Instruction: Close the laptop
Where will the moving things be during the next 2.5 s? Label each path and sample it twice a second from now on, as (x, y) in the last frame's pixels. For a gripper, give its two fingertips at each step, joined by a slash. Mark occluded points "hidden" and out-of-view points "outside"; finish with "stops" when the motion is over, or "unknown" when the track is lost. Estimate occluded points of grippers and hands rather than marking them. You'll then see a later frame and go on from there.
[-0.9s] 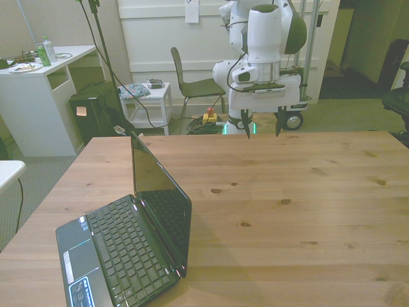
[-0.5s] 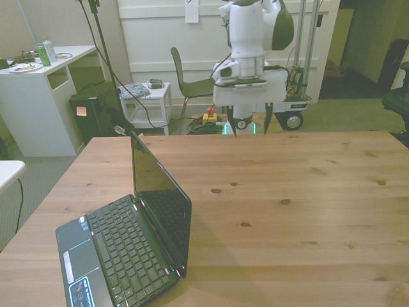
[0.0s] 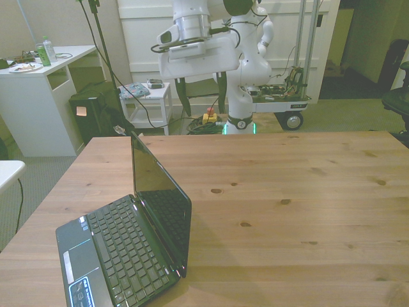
black laptop: (130, 235) (130, 235) (130, 235) (130, 235) (130, 235) (122, 242)
gripper: (188, 114)/(217, 112) (172, 137)/(203, 136) (173, 145)/(203, 145) (182, 146)/(198, 146) (177, 150)/(178, 150) (131, 146)/(131, 146)

